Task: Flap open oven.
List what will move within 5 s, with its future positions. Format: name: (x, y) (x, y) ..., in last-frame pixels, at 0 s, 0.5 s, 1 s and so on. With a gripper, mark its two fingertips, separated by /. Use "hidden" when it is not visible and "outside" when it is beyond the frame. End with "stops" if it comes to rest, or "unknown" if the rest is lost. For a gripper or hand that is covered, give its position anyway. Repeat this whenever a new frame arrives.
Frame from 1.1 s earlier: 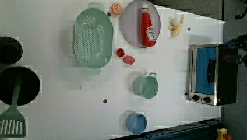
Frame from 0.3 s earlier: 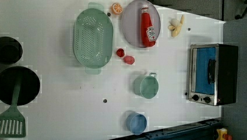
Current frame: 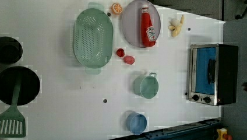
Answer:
blue toaster oven door with black handle: (204, 71) (204, 71) (204, 71) (204, 71) (204, 71) (204, 71) (204, 71) (203, 71) (201, 71) (196, 71) (191, 71)
robot gripper: (244, 85)/(243, 89) (226, 90)/(227, 93) (229, 83)/(229, 85) (227, 77)/(227, 79) (221, 73)/(221, 75) (214, 73)/(214, 75) (211, 72)/(211, 74) (209, 71)/(209, 73) (203, 70)/(203, 72) (192, 69)/(192, 72) (184, 69)/(184, 71)

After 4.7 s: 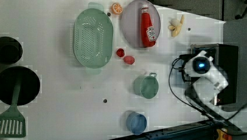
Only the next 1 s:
blue toaster oven door with black handle: (193, 71) (190, 71) (187, 71)
robot gripper: (186, 69)/(186, 72) (182, 69)/(182, 71) (178, 69)/(178, 71)

